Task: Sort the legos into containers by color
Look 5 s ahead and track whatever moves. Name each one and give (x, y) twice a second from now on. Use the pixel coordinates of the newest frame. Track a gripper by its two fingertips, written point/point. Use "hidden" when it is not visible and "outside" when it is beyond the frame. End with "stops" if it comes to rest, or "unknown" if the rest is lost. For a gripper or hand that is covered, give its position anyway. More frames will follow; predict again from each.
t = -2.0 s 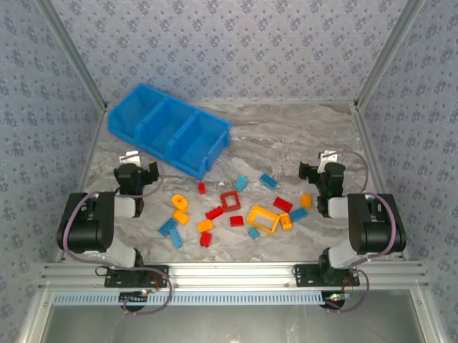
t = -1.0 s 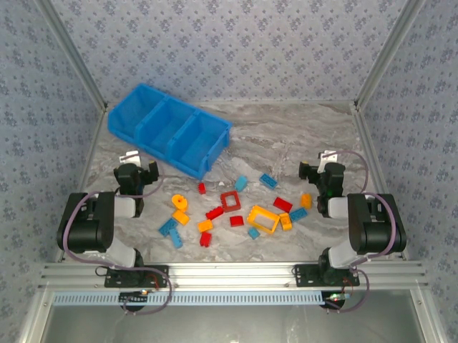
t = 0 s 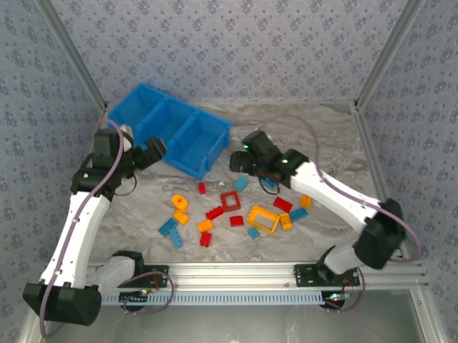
blue three-compartment bin: (170, 130) (170, 130) (170, 130) (179, 131) (207, 132) (228, 133) (234, 134) stops
robot's left gripper: (138, 161)/(160, 147) (145, 177)/(166, 165) (146, 181)/(167, 169) (147, 183)/(168, 172) (151, 184)/(171, 173) (165, 183)/(186, 175) (166, 183)/(187, 174) (162, 190)/(183, 179) (164, 239)/(181, 231) (173, 242)/(183, 236) (174, 240)/(179, 237)
robot's right gripper: (236, 161)/(258, 165) (203, 153)/(222, 156) (206, 152)/(217, 155) (228, 141)/(232, 142) (261, 133)/(264, 133) (288, 133)/(291, 134) (289, 136)/(299, 137) (274, 138)/(290, 138) (231, 222)/(245, 211) (221, 225)/(236, 215) (217, 225)/(231, 215)

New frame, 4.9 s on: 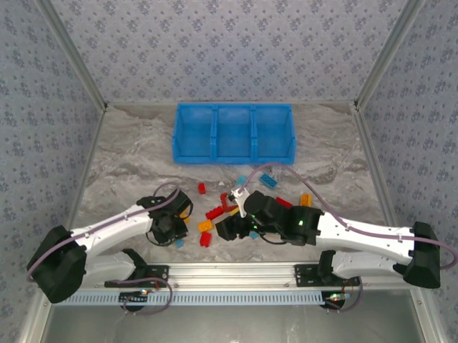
narrow light blue brick: (176, 238) (185, 193) (195, 148) (197, 144) stops
yellow window frame piece: hidden hidden (263, 219) (263, 219) (263, 219) (263, 219) (263, 219) (262, 216) (266, 193) (273, 140) (271, 129)
robot's left gripper: (174, 240)/(180, 237) (188, 183)/(193, 181) (195, 142)/(199, 141) (192, 147)/(203, 146) (190, 138)/(204, 135) (209, 209)/(223, 213) (208, 226)/(222, 232) (208, 224)/(223, 230) (214, 215)/(231, 222) (237, 166)/(259, 169) (247, 148)/(267, 151)
robot's right gripper: (217, 225)/(231, 215) (217, 198)/(234, 188) (214, 166)/(233, 159) (218, 168)/(238, 163) (257, 192)/(272, 186) (265, 214)/(277, 207) (265, 212)/(271, 208) (266, 211)/(269, 209) (271, 190)/(272, 189) (283, 133)/(284, 133) (278, 127)/(279, 127)

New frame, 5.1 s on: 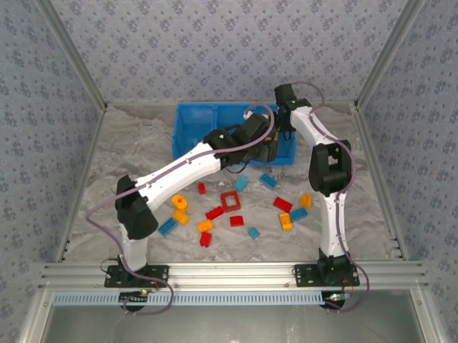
red square frame piece: (230, 201) (230, 201) (230, 201) (230, 201) (230, 201) (230, 201) (229, 201) (232, 169) (237, 138) (238, 132) (239, 132)
robot's left gripper: (250, 146)/(270, 149) (260, 147)/(280, 153) (256, 151)/(276, 157) (229, 166)/(246, 170) (213, 194)/(226, 194) (215, 201)/(226, 199) (219, 200)/(225, 199) (221, 173)/(226, 173) (227, 131)/(232, 131) (227, 129)/(232, 128) (233, 129)/(236, 128)
robot's right gripper: (277, 127)/(278, 127) (273, 127)/(273, 127) (270, 128)/(274, 129) (276, 110)/(282, 111) (251, 206)/(264, 200) (248, 219)/(262, 213) (247, 219)/(261, 213) (250, 198)/(263, 193) (242, 161)/(258, 158) (244, 155)/(261, 152) (248, 156)/(265, 154)

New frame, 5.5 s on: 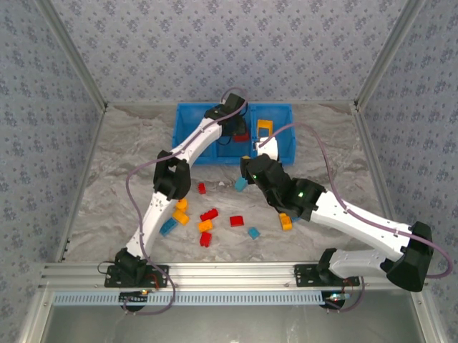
rounded yellow brick: hidden hidden hidden (306, 201) (306, 201) hidden hidden hidden hidden (278, 126) (278, 126)
robot's left gripper: (230, 130)/(241, 128) (226, 109)/(242, 106) (219, 179)/(237, 188) (240, 212)/(259, 228) (254, 210)/(275, 229) (244, 197)/(268, 214) (225, 158)/(252, 166) (227, 158)/(253, 166) (224, 162)/(250, 170) (178, 182)/(203, 180) (154, 227)/(179, 225)
robot's right gripper: (247, 157)/(264, 156) (261, 162)/(278, 160) (295, 176)/(312, 181) (300, 195)/(317, 203) (299, 201)/(311, 205) (293, 181)/(301, 182) (274, 131)/(281, 131) (278, 128)/(284, 128) (274, 128)/(284, 127) (265, 114)/(279, 113) (225, 205)/(239, 197)

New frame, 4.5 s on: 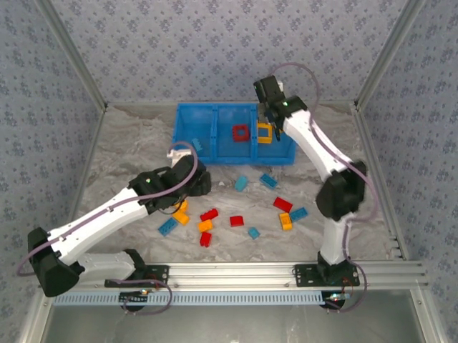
long blue brick: (167, 227) hidden (167, 227) (170, 229) (172, 229) hidden (188, 141) hidden (184, 150) stops
robot's left gripper: (179, 181)/(204, 179) (154, 227)/(179, 225) (157, 225)/(181, 224) (165, 229)/(181, 227) (169, 230)/(178, 228) (177, 178)/(187, 177) (186, 147)/(194, 147) (184, 148)/(198, 147) (179, 136)/(198, 132) (214, 198)/(233, 205) (221, 204)/(240, 212)
robot's right gripper: (266, 114)/(279, 113) (225, 205)/(239, 196) (210, 215)/(224, 206) (210, 217)/(224, 209) (205, 222)/(218, 213) (208, 190)/(225, 182) (209, 168)/(227, 160) (211, 167)/(229, 160) (234, 173)/(253, 168) (272, 200)/(292, 195) (276, 208)/(293, 203)

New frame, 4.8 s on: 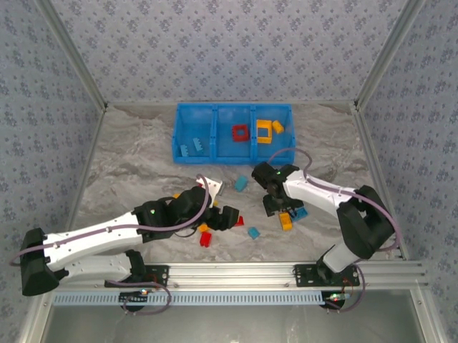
wide red brick: hidden (285, 204) (282, 196) (238, 148) (227, 131) (227, 134) stops
robot's left gripper: (218, 204)/(236, 212) (223, 205)/(241, 213) (218, 199)/(238, 206) (184, 165)/(207, 162) (193, 157)/(215, 156) (196, 157)/(217, 157) (198, 167)/(218, 167) (221, 185)/(240, 193) (232, 183)/(248, 192) (238, 181)/(244, 185) (200, 154)/(208, 155)
robot's right gripper: (275, 210)/(294, 205) (279, 204)/(292, 201) (278, 195)/(285, 193) (229, 141)/(237, 141) (224, 126)/(231, 126) (223, 127)/(233, 127) (228, 122)/(238, 122) (262, 199)/(278, 196) (272, 214)/(287, 212) (268, 213)/(284, 211) (242, 204)/(258, 199)

